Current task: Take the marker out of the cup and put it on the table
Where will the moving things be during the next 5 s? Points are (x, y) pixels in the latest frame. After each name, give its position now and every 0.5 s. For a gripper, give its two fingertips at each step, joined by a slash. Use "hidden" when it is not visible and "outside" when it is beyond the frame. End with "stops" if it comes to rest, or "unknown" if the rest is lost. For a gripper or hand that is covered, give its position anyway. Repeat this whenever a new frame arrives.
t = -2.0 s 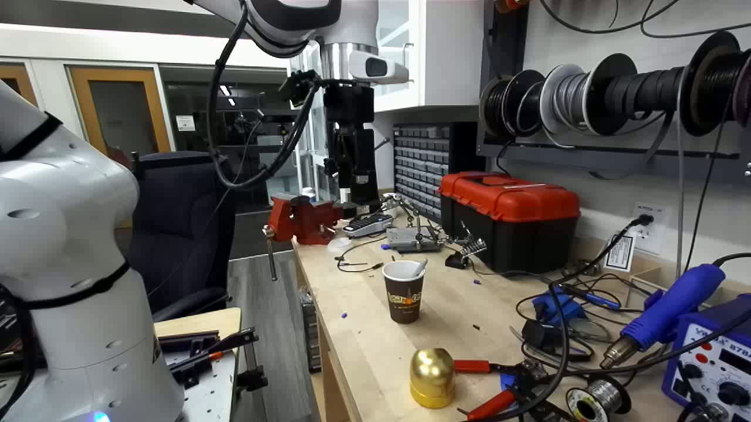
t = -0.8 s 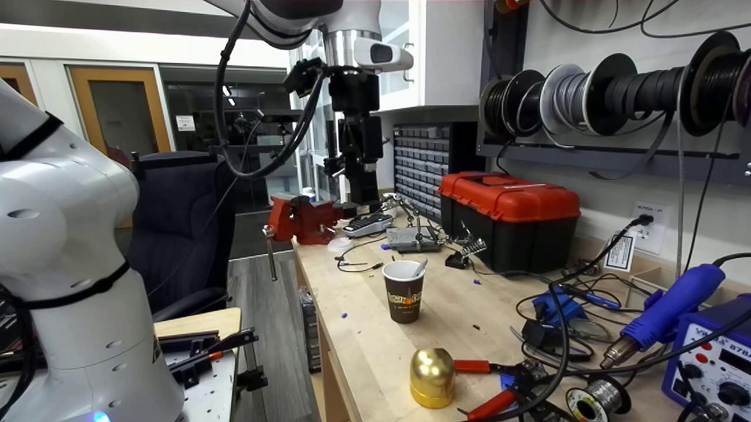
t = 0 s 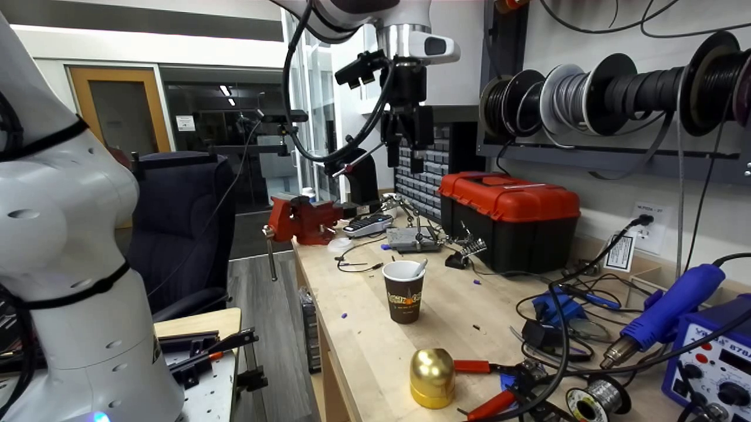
gripper: (417, 173)/(395, 167) (433, 183)/(410, 177) (442, 198)/(418, 189) (445, 218)/(422, 207) (440, 235)/(419, 222) (436, 248)/(416, 231) (434, 259)/(415, 241) (433, 263)/(415, 244) (432, 267)/(414, 247) stops

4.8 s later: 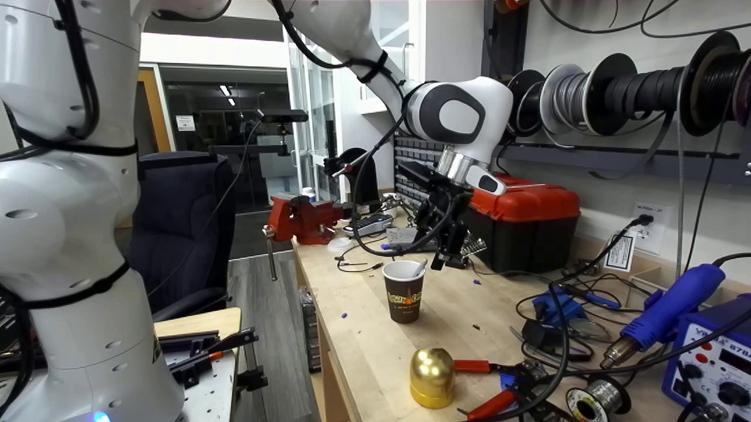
grey marker with black cap: (410, 287) (410, 287) (411, 287) (412, 287) (410, 283) (410, 270) (412, 238) (398, 210) (381, 183) (380, 183) (383, 195)
gripper: (435, 269)/(417, 249) (436, 274)/(418, 253) (433, 279)/(419, 261) (430, 273)/(426, 267) (430, 261)/(430, 261) (428, 251)/(427, 251) (428, 217)/(428, 217) (410, 165)/(409, 165) (389, 151)/(389, 151) (393, 159)/(392, 159) (396, 170)/(396, 170)

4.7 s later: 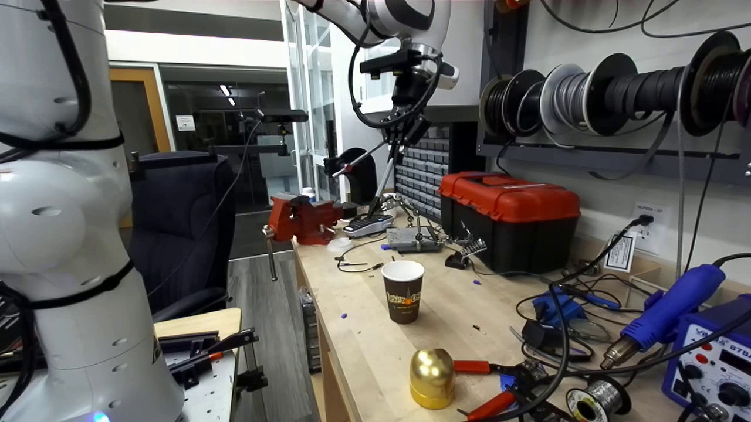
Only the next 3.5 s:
grey marker with black cap: (381, 188) (384, 202) (387, 217) (386, 232) (379, 249) (379, 260) (383, 269) (386, 278)
gripper: (396, 164)/(396, 164) (398, 174)/(398, 174) (407, 194)/(407, 194) (402, 214)/(402, 214) (395, 232)/(394, 232) (394, 243)/(394, 243) (402, 247)/(391, 240) (417, 250)/(398, 237)

